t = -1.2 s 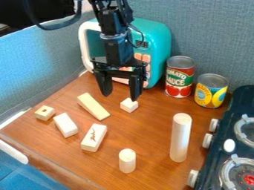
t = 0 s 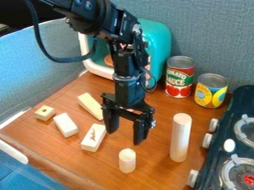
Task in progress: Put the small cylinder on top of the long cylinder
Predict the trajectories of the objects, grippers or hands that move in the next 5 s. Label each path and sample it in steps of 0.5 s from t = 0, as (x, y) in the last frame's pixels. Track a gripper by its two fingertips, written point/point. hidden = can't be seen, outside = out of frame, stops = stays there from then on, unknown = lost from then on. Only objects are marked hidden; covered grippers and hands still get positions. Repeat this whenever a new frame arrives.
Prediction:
small wooden cylinder: (127, 161) (127, 161) (127, 161) (127, 154) (126, 144) (131, 129) (163, 94) (187, 72) (183, 90) (181, 103) (183, 106)
black robot gripper: (111, 132)/(137, 144) (112, 143)/(138, 157) (112, 154)/(138, 169) (113, 153)/(137, 166) (114, 143)/(135, 153) (121, 128)/(140, 135) (152, 94)/(173, 101) (175, 72)/(197, 79) (171, 90)/(192, 97) (170, 102)/(189, 111) (172, 105)/(191, 114)

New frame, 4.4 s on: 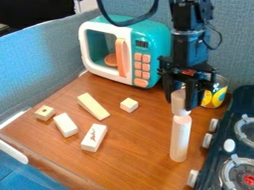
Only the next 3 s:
small wooden cylinder: (181, 102) (183, 105) (184, 109) (185, 111) stops
black robot gripper: (169, 102)/(189, 110) (171, 105)/(190, 113) (173, 107)/(192, 116) (175, 110)/(194, 119) (172, 108)/(198, 119) (168, 94)/(199, 107) (162, 67)/(196, 80)

